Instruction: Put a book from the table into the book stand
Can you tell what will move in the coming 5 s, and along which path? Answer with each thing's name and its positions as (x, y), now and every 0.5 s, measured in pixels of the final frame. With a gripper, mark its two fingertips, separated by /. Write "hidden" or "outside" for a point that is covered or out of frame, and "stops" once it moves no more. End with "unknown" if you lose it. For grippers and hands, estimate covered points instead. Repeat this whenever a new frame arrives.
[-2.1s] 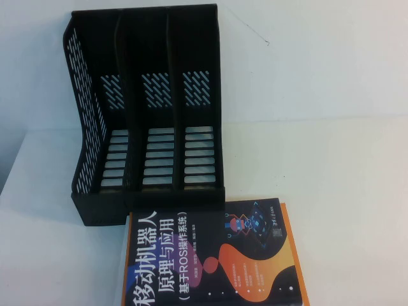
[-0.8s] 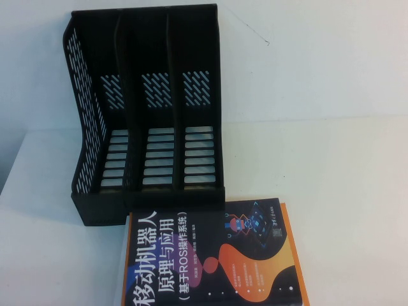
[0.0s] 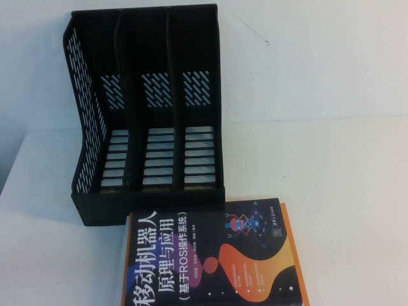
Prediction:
dark book with orange and purple cover art: (209, 256) (209, 256) (209, 256) (209, 256) (209, 256) (206, 257) (187, 256) (183, 256) stops
robot's left gripper: outside outside outside (47, 283)/(47, 283) (102, 237)/(102, 237) (113, 241)/(126, 236) (113, 223)/(125, 217) (121, 211)/(122, 211) (68, 193)/(68, 193) (69, 219)/(70, 219) (37, 170)/(37, 170)
robot's right gripper: outside outside outside outside (314, 249)/(315, 249) (291, 262)/(291, 262) (269, 256)/(269, 256) (291, 264)/(291, 264) (287, 256)/(288, 256) (265, 261)/(266, 261) (295, 247)/(296, 247)

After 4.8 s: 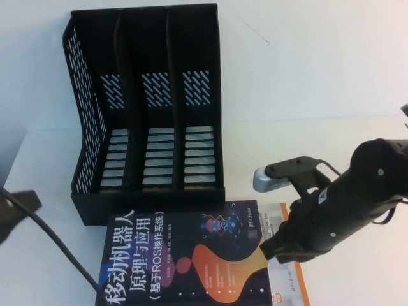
dark book with orange and purple cover art: (183, 256) (183, 256) (178, 256) (178, 256) (178, 256) (178, 256) (178, 256) (178, 256) (177, 257) (171, 257) (165, 252)
robot's left gripper: (48, 190)/(48, 190) (57, 178)/(57, 178) (65, 132)/(65, 132) (2, 164)/(3, 163) (82, 236)/(100, 223) (115, 241)/(127, 225) (106, 246)/(120, 230) (110, 254)/(124, 238) (124, 254)/(135, 238) (122, 255)/(133, 239) (128, 255)/(132, 249)
robot's right gripper: (287, 250)/(287, 250) (289, 257)/(289, 257) (274, 255)/(275, 255) (297, 197)/(298, 197) (328, 224)/(329, 223) (292, 253)/(293, 253) (287, 257)/(287, 257) (277, 254)/(278, 254) (275, 258)/(275, 258) (265, 259)/(265, 259) (261, 257)/(262, 257)

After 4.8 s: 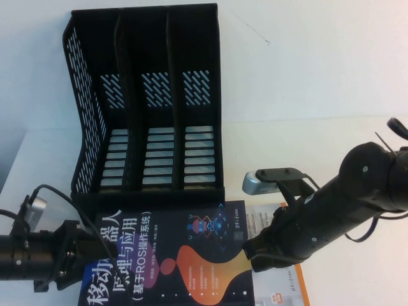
dark book with orange and purple cover art: (167, 257) (162, 245) (157, 234) (115, 171) (62, 88) (46, 72) (31, 87) (29, 92) (44, 69) (66, 91) (88, 116)
robot's left gripper: (124, 258)/(134, 244) (132, 253)/(135, 248) (124, 226)/(127, 222) (84, 122)/(87, 118) (1, 4)/outside (4, 9)/(11, 5) (1, 20)/(8, 16) outside/(5, 27) (13, 0)/outside (59, 28)/(66, 25) (56, 29)/(78, 24)
robot's right gripper: (262, 258)/(263, 258) (267, 256)/(268, 256) (292, 228)/(292, 228) (339, 206)/(339, 206) (359, 214)/(359, 213) (372, 214)/(372, 214) (371, 213)/(372, 213) (371, 212)/(371, 212) (369, 208)/(369, 208) (367, 205)/(367, 204) (373, 190)/(373, 189)

